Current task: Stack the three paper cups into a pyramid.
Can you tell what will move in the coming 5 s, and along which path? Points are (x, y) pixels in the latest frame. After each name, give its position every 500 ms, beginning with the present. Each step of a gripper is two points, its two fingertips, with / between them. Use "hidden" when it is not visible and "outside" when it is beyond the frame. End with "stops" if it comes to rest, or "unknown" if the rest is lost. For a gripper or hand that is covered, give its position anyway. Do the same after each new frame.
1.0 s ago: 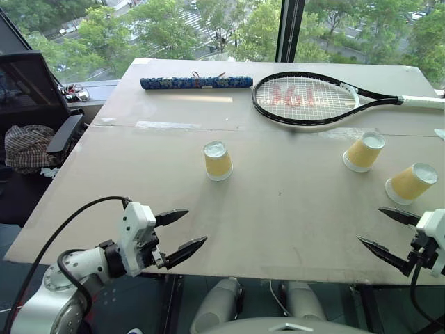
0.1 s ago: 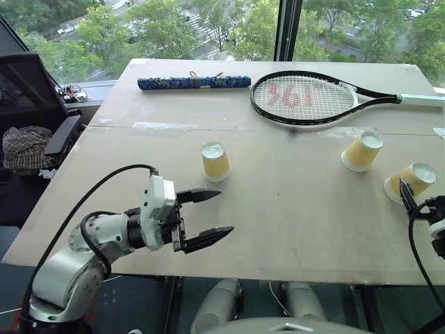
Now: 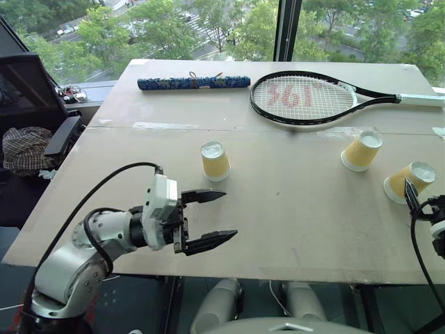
yellow paper cup: (410, 183) (410, 183) (404, 192) (352, 183) (298, 170) stops
yellow paper cup: (216, 161) (216, 161) (216, 161) (216, 161) (216, 161) (216, 161) (216, 161) (223, 160) (255, 158) (265, 168) (267, 172)
left gripper: (227, 193)/(238, 231) (227, 193)/(237, 231) (222, 194)/(234, 231) (211, 195)/(226, 231) (197, 196)/(216, 228) (189, 175)/(208, 200) (197, 150)/(212, 166) (223, 150)/(232, 161) (255, 148)/(264, 161) (266, 157)/(273, 170) (271, 155)/(277, 176)
right gripper: (444, 182)/(405, 178) (431, 172)/(399, 169) (423, 176)/(393, 179) (367, 166)/(341, 177) (306, 151)/(286, 166) (310, 154)/(289, 181) (327, 168)/(313, 210) (331, 173)/(315, 215) (337, 174)/(317, 212) (339, 179)/(317, 215) (341, 177)/(318, 213)

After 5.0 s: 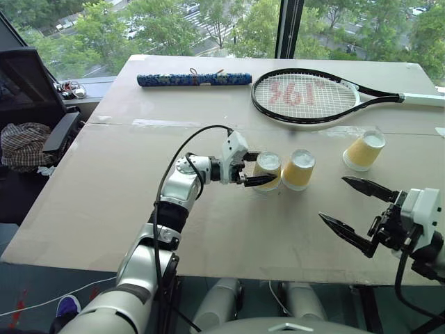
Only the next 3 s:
yellow paper cup: (363, 151) (363, 151) (362, 151) (354, 145) (324, 125) (288, 145) (286, 147)
left gripper: (271, 155)/(277, 176) (235, 150)/(245, 175) (238, 184)/(245, 221) (227, 183)/(238, 219) (198, 181)/(211, 214) (193, 188)/(207, 221) (189, 194)/(202, 228)
right gripper: (341, 177)/(318, 213) (381, 143)/(346, 163) (376, 132)/(347, 141) (364, 132)/(342, 141) (337, 109)/(312, 127) (296, 132)/(278, 150) (292, 129)/(275, 157)

